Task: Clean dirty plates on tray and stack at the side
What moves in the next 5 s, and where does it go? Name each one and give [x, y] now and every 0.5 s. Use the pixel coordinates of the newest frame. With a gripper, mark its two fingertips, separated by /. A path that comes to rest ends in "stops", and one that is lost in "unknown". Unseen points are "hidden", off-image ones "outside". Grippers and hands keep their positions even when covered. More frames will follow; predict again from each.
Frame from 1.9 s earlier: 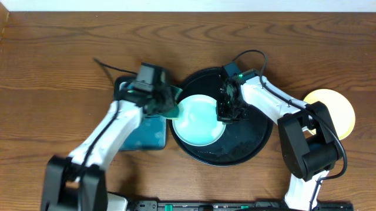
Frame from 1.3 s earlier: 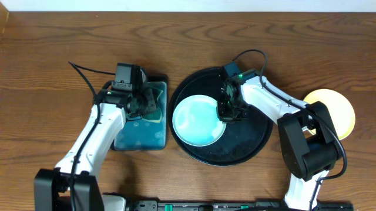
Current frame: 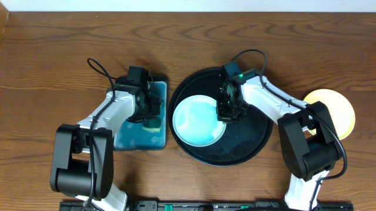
green sponge: [152, 115] [152, 115] [148, 112] [145, 110] [146, 113] stops
pale mint plate: [199, 120] [199, 120] [199, 120] [199, 120] [199, 120] [199, 120] [199, 120] [211, 114] [225, 107] [240, 100] [246, 92]
robot's left gripper: [155, 117]/[156, 117] [155, 116]/[156, 116] [148, 109]/[149, 109] [148, 111]/[149, 111] [148, 114]/[150, 115] [143, 115]/[155, 118] [135, 108]/[154, 112] [135, 112]/[154, 117] stops
robot's right gripper: [226, 122]/[226, 122] [226, 122]/[226, 122] [226, 122]/[226, 122] [226, 122]/[226, 122] [226, 122]/[226, 122] [226, 122]/[226, 122] [225, 122]/[225, 122] [226, 122]/[226, 122] [244, 109]/[244, 109] [267, 99]/[267, 99] [276, 91]/[276, 91]

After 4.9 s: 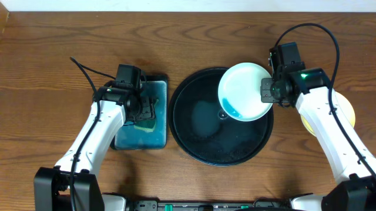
pale mint plate: [246, 92] [248, 92] [246, 90] [238, 86] [238, 84] [240, 83] [243, 80] [244, 76] [246, 73] [248, 72] [249, 72]
robot's right gripper: [275, 92]/[275, 92] [276, 90]/[276, 90] [273, 84]/[273, 84] [260, 82]/[260, 82] [260, 80]/[260, 80] [261, 78]/[261, 78] [265, 63]/[265, 63] [255, 67]/[255, 67] [260, 67]/[260, 67] stops

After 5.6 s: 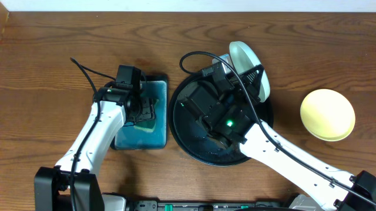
pale mint plate: [250, 72] [250, 72] [244, 75] [239, 87] [279, 89] [311, 101] [329, 112] stops
robot's left gripper: [135, 113]/[154, 118] [135, 113]/[154, 118] [135, 113]/[154, 118] [135, 113]/[154, 118] [135, 113]/[154, 118] [135, 113]/[154, 118] [135, 113]/[154, 118] [135, 113]/[154, 118] [131, 120]/[151, 125] [127, 119]/[148, 124] [118, 127]/[142, 133]
robot's right gripper: [261, 67]/[261, 67] [261, 67]/[261, 67] [266, 66]/[266, 66] [259, 83]/[259, 83] [303, 92]/[303, 92] [339, 128]/[339, 128] [345, 130]/[347, 134] [329, 111]/[337, 128] [275, 99]/[299, 109] [271, 103]/[300, 107] [276, 117]/[309, 116]

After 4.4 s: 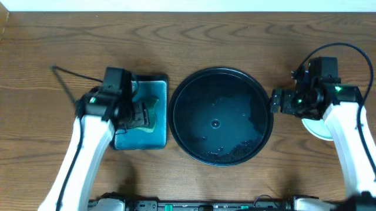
robot's left gripper: [128, 118]/[149, 123] [120, 126]/[143, 132] stops
robot's right gripper: [270, 104]/[298, 109] [273, 113]/[306, 113] [277, 123]/[310, 123] [276, 128]/[310, 128] [290, 120]/[325, 123] [287, 113]/[322, 112] [286, 114]/[320, 112] [281, 119]/[313, 120] stops

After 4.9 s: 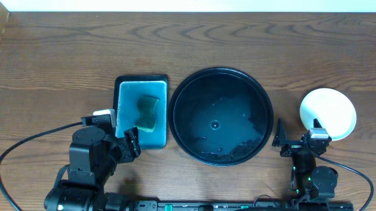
robot's left gripper: [118, 128]/[142, 134] [118, 128]/[142, 134] [116, 131]/[140, 137] [117, 121]/[140, 124] [112, 115]/[136, 119] [114, 118]/[137, 122] stops

